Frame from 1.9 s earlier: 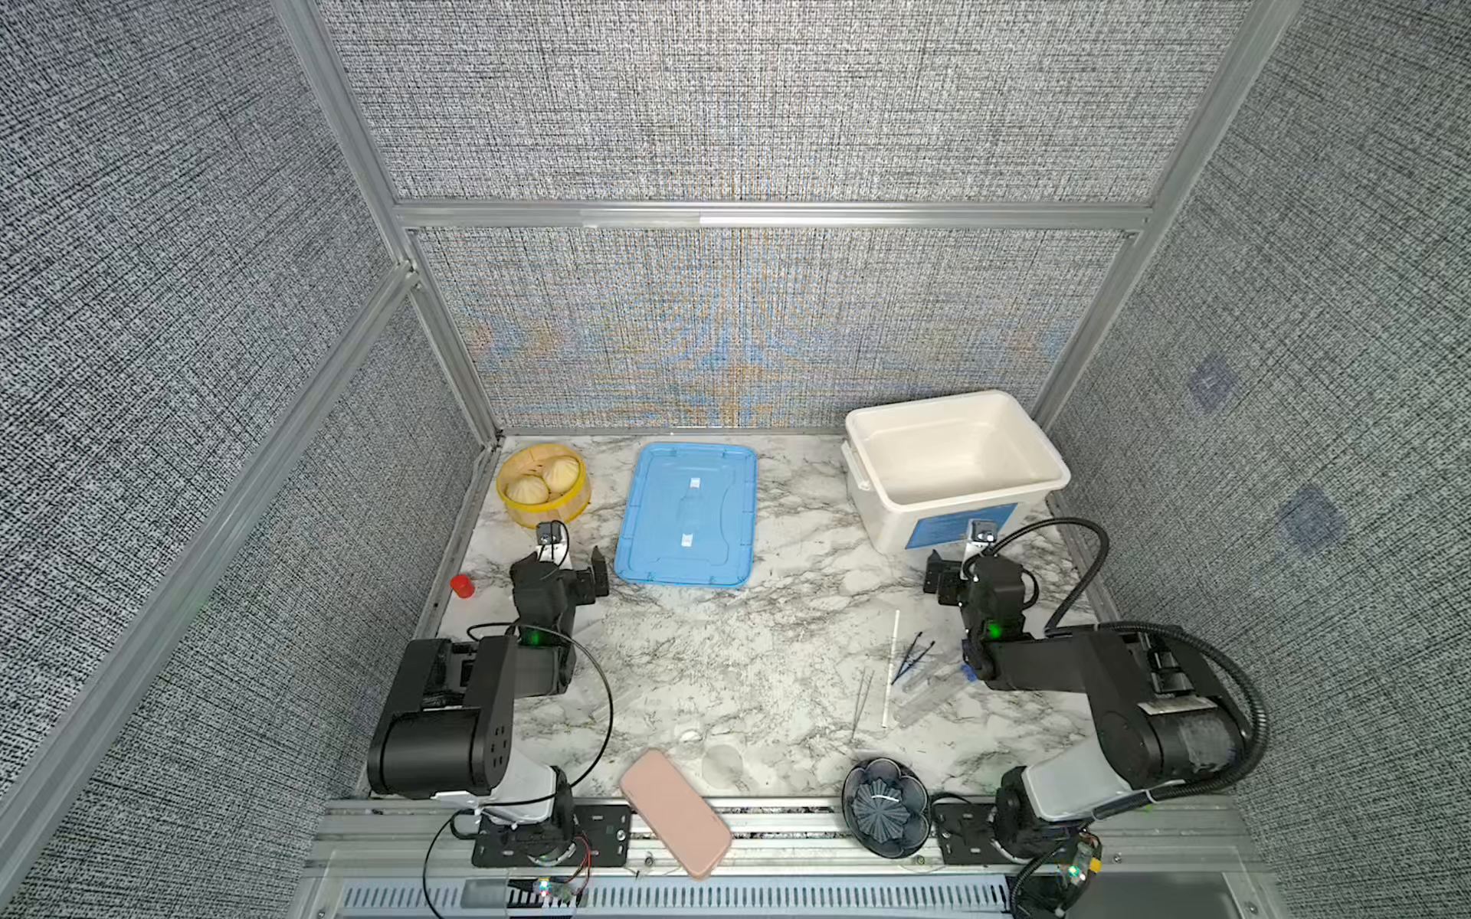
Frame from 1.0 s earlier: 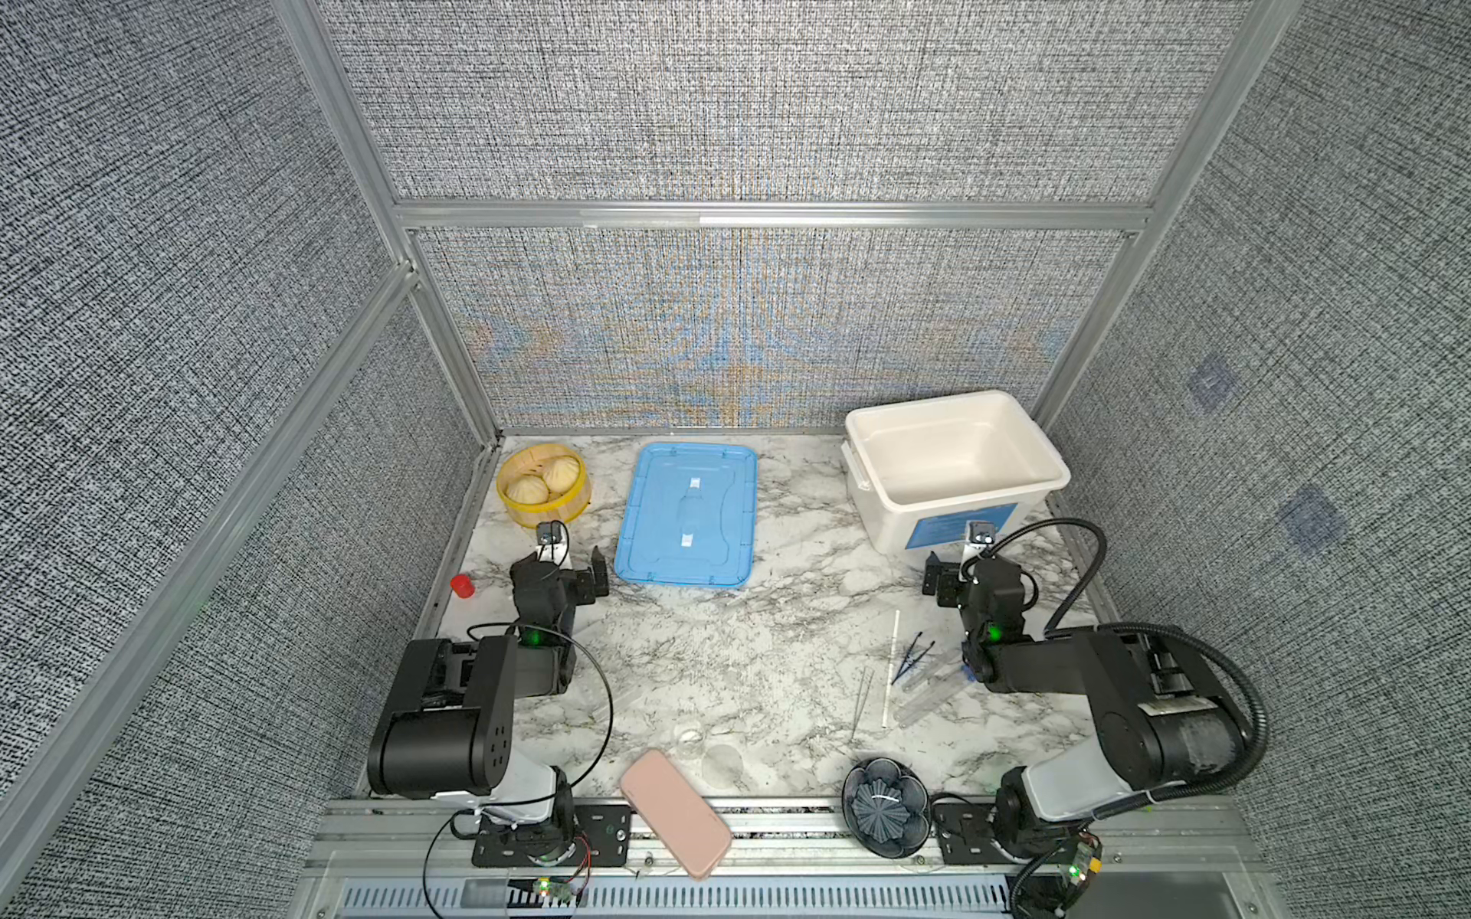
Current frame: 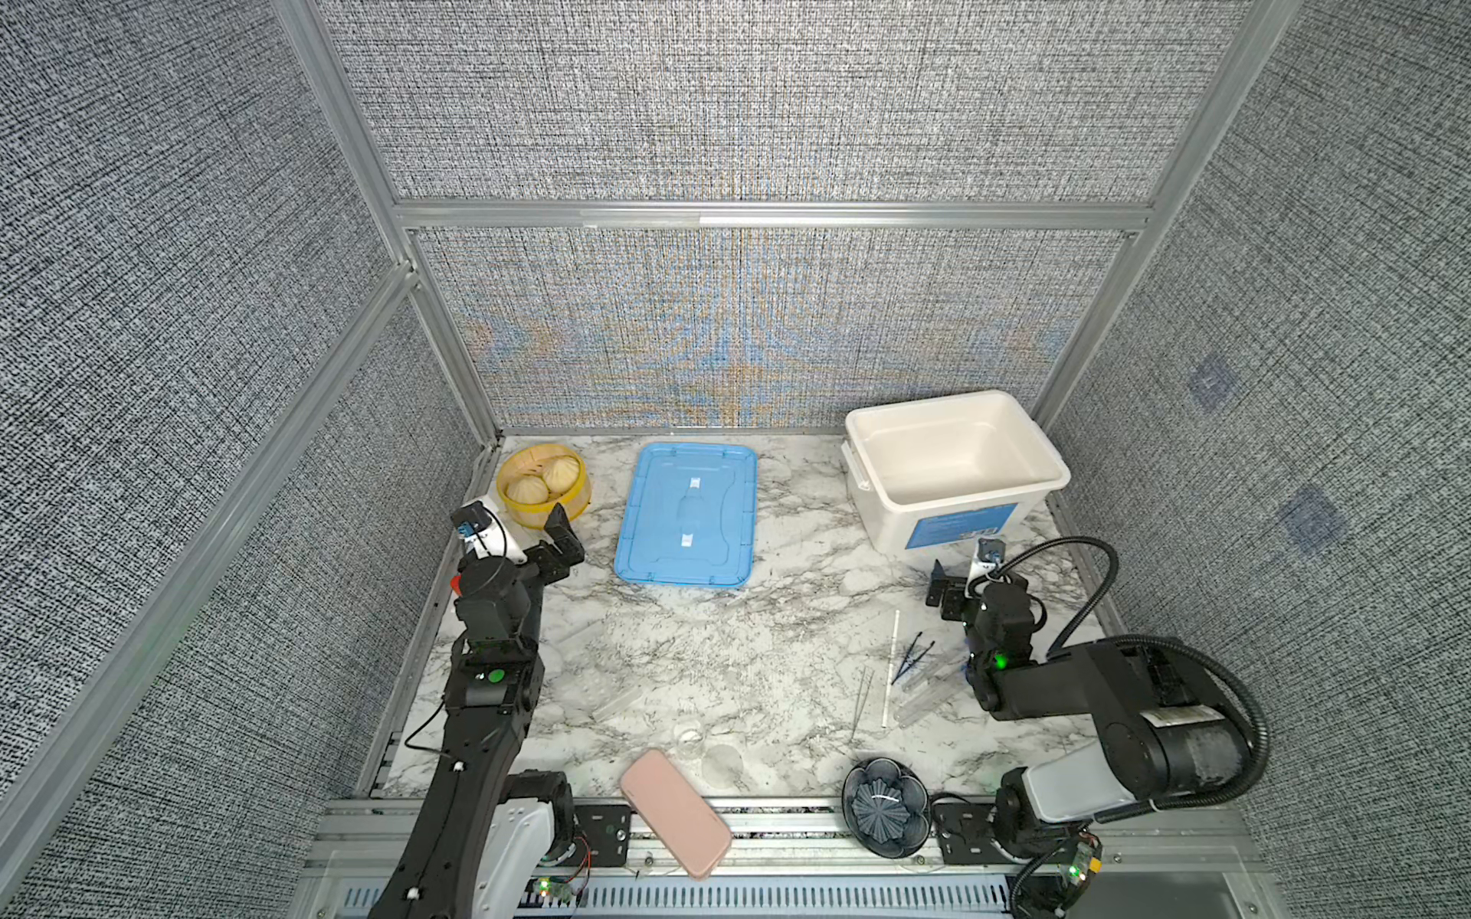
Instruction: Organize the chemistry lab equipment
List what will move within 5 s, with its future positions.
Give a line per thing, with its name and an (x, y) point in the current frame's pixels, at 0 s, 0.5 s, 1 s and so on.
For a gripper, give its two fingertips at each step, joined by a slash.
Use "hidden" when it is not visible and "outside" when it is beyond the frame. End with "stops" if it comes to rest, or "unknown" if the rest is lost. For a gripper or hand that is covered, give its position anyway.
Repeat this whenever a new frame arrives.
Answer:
transparent test tube rack: (579, 669) (579, 669) (579, 669) (579, 669) (579, 669) (593, 664) (618, 655) (642, 647) (654, 640) (667, 634) (673, 630)
robot's left gripper: (499, 531)/(559, 507) (509, 588)/(563, 552) (528, 635)/(580, 594) (558, 656)/(614, 628) (558, 665)/(612, 637) (564, 662)/(613, 635) (592, 651)/(630, 624) (623, 632)/(659, 604) (647, 624)/(691, 590) (616, 594)/(664, 557) (608, 546)/(662, 533)
robot's right gripper: (938, 562)/(997, 567) (962, 540)/(1024, 554) (990, 560)/(1045, 593) (941, 552)/(998, 567) (950, 550)/(1009, 564) (947, 553)/(1005, 566) (942, 554)/(999, 568) (941, 553)/(998, 566) (913, 564)/(968, 579) (950, 611)/(1005, 643) (972, 630)/(1007, 665)

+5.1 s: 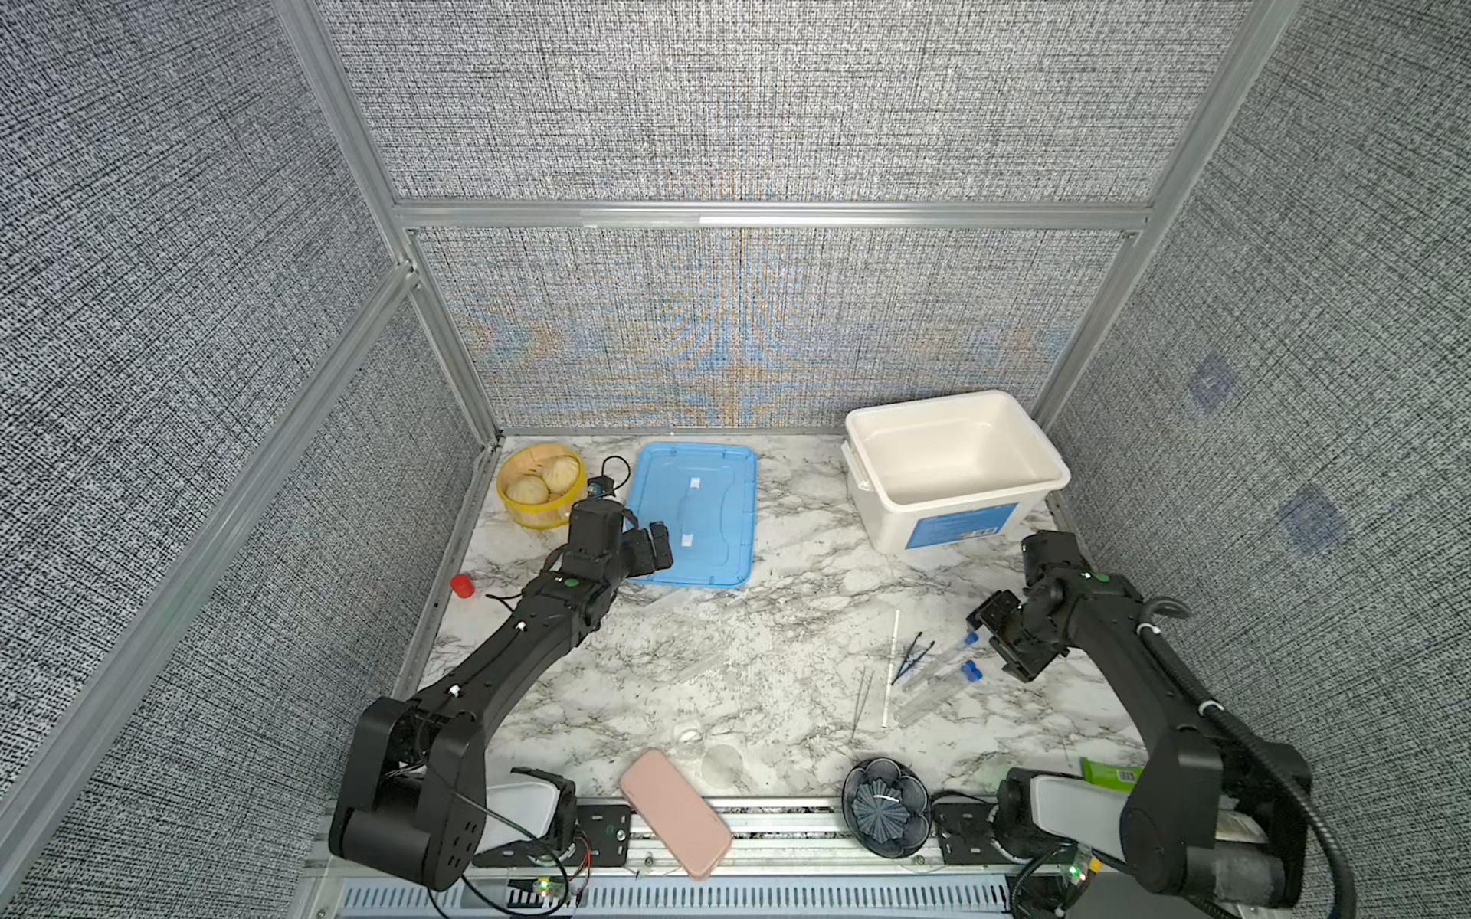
clear test tube with blue cap: (938, 662) (938, 662) (938, 662) (938, 662) (946, 655) (910, 629) (840, 594) (770, 558) (706, 565) (678, 569) (660, 581)
robot's left gripper: (610, 541)/(665, 531) (589, 544)/(647, 537) (580, 544)/(639, 535) (585, 543)/(643, 533) (590, 544)/(647, 534) (597, 544)/(653, 535) (598, 553)/(652, 537) (581, 581)/(635, 560) (559, 589)/(613, 564) (531, 602)/(585, 569) (514, 617)/(566, 578)
robot's right gripper: (971, 630)/(1003, 665) (970, 621)/(994, 648) (964, 632)/(978, 649) (967, 639)/(974, 647) (972, 632)/(978, 639) (958, 579)/(964, 584) (869, 523)/(872, 523) (768, 521)/(772, 519) (698, 534)/(701, 531) (668, 538)/(671, 535) (648, 549)/(652, 547)

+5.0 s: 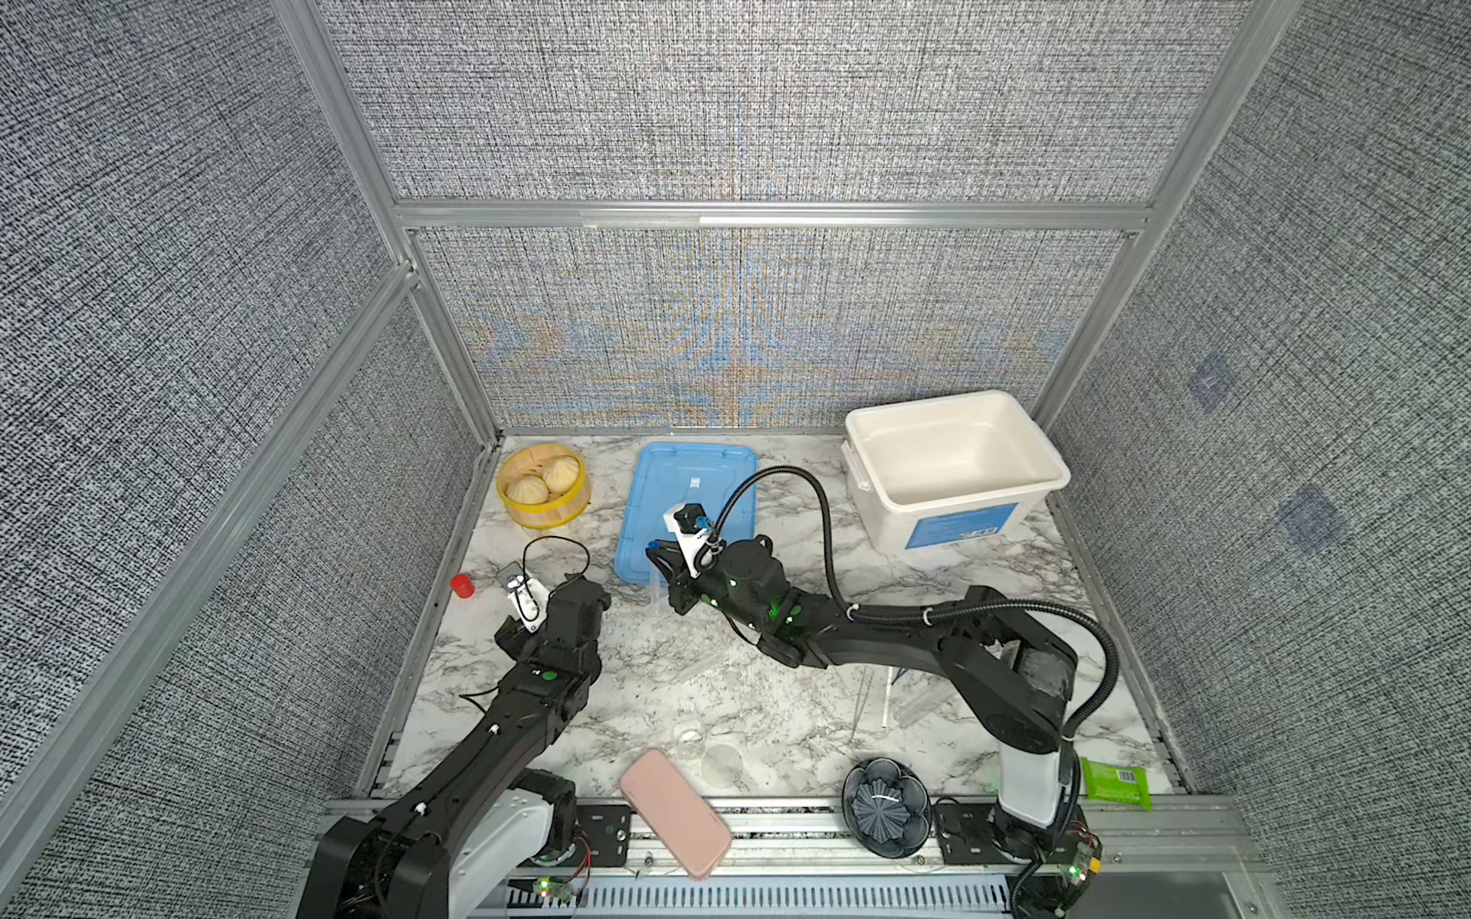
clear test tube with blue cap: (660, 581) (655, 588) (653, 600) stops
robot's right gripper: (648, 549)/(652, 547) (643, 556)/(646, 554) (640, 571)/(643, 568) (635, 580)/(639, 576) (629, 579)/(646, 560) (698, 525)/(719, 512) (873, 563)/(907, 579) (997, 660)/(1018, 683) (974, 674)/(990, 693) stops

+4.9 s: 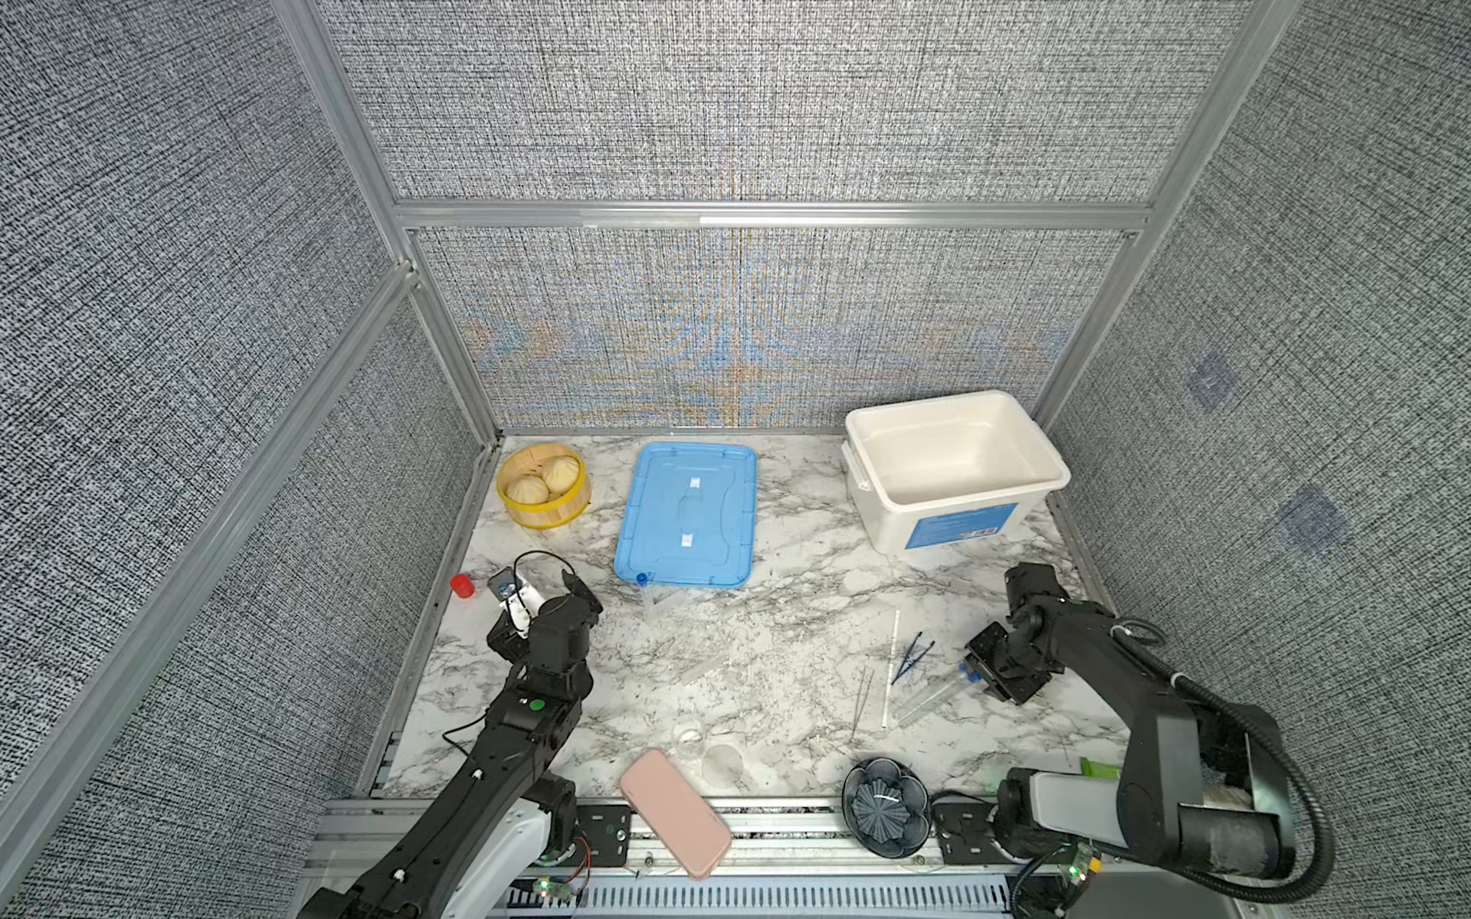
clear test tube with blue cap: (938, 698) (944, 706) (956, 705) (992, 679) (1007, 658) (995, 642) (949, 617) (872, 600) (793, 586) (717, 575) (668, 572)
robot's right gripper: (970, 672)/(984, 688) (973, 677)/(983, 688) (989, 677)/(996, 686) (1035, 652)/(1043, 661) (1050, 602)/(1060, 609) (1023, 585)/(1032, 589) (956, 568)/(962, 568) (873, 565)/(879, 563) (769, 542)/(775, 538) (687, 529)/(692, 525) (670, 534)/(675, 530)

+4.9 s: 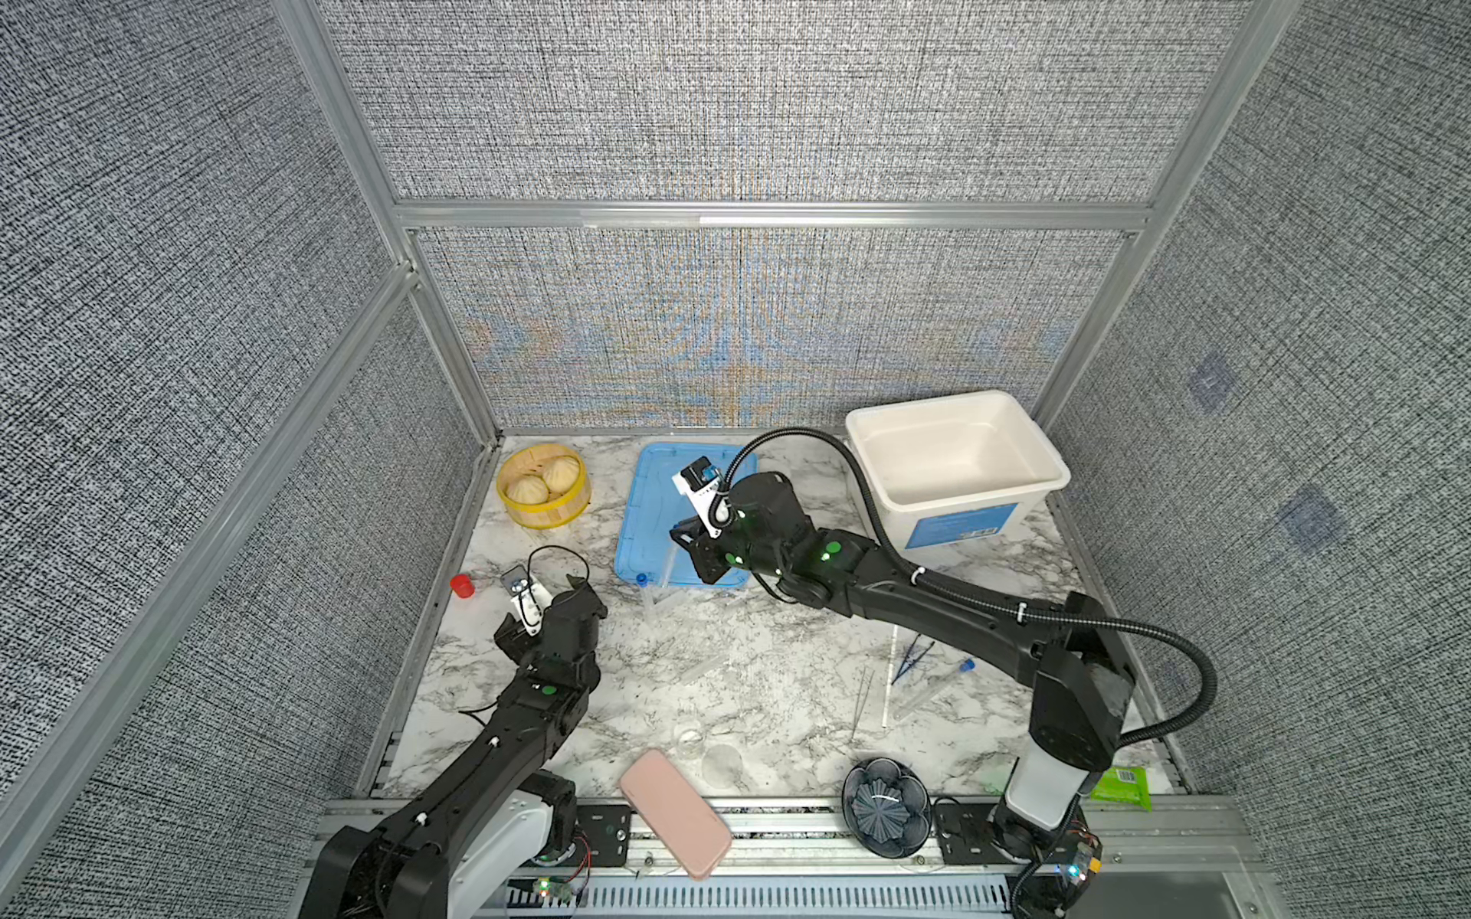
clear test tube with blue cap: (669, 570) (665, 581) (664, 588) (663, 590) (661, 595) stops
robot's right gripper: (673, 532)/(677, 529) (666, 545)/(671, 541) (658, 556)/(662, 552) (654, 554)/(658, 551) (652, 560)/(656, 556) (650, 576)/(654, 571) (648, 576)/(660, 563) (663, 551)/(677, 537) (826, 518)/(848, 516) (929, 587)/(964, 611) (957, 642)/(984, 667)

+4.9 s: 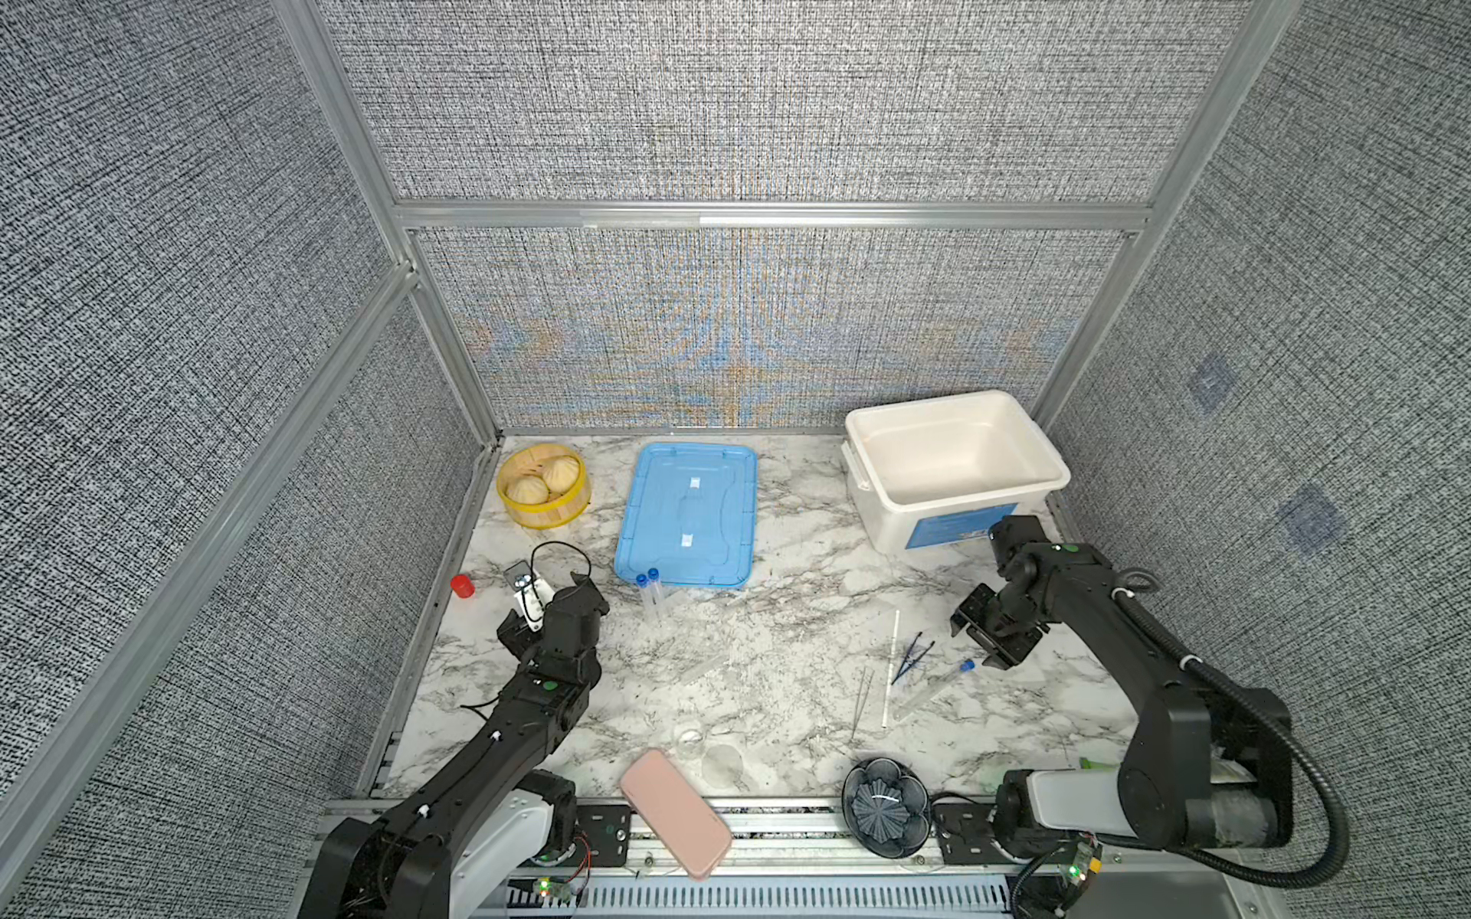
clear test tube with blue cap: (933, 687) (933, 687) (934, 688) (939, 686) (937, 652) (867, 603) (776, 589) (707, 584) (680, 580) (672, 586) (671, 590)
robot's right gripper: (955, 635)/(982, 660) (955, 655)/(978, 678) (958, 662)/(971, 676) (964, 666)/(969, 672) (963, 615)/(969, 620) (879, 554)/(885, 555) (762, 556)/(767, 552) (698, 537)/(703, 532) (675, 541)/(680, 537) (668, 547)/(672, 543) (665, 549)/(669, 544)

